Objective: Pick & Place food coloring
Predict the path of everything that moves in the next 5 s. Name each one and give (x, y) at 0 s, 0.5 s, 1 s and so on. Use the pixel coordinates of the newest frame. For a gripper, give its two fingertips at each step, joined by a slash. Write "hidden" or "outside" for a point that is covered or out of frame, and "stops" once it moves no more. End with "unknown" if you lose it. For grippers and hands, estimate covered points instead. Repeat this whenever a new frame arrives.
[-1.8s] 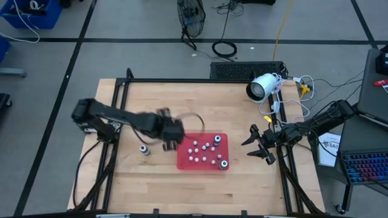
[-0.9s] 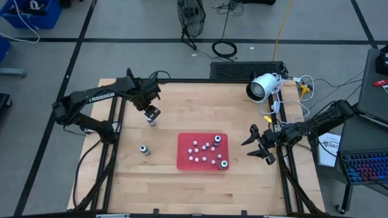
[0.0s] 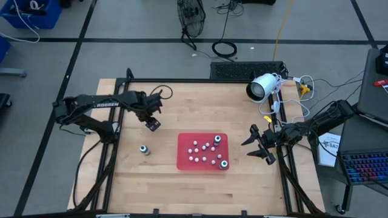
small food coloring bottle: (151, 121) hidden hidden (178, 129) (190, 139) hidden hidden (183, 139) stops
robot's left gripper: (147, 120)/(152, 125) (150, 119)/(155, 124) (154, 117)/(157, 121) (176, 126)/(178, 132) (183, 137)/(184, 143) (183, 136)/(184, 142) (176, 126)/(179, 140) (146, 133)/(155, 144) (140, 143)/(150, 151) (139, 146)/(147, 154) (139, 145)/(147, 153)

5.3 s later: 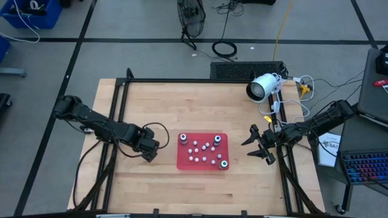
small food coloring bottle: hidden hidden (167, 144) hidden hidden hidden hidden hidden hidden hidden (182, 149)
robot's left gripper: (140, 146)/(147, 152) (143, 147)/(147, 151) (162, 138)/(165, 143) (179, 143)/(181, 149) (181, 149)/(181, 155) (179, 146)/(180, 152) (179, 145)/(181, 151) (181, 143)/(183, 153) (157, 101)/(164, 111) (142, 98)/(149, 105) (141, 99)/(146, 107)

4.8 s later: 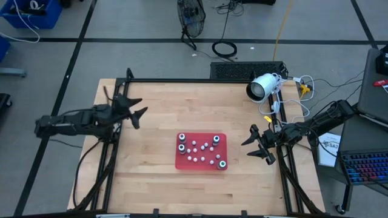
robot's left gripper: (144, 98)/(149, 106) (141, 101)/(145, 110) (148, 107)/(150, 116) (152, 111)/(155, 120) (157, 118)/(157, 128) (152, 109)/(154, 119) stops

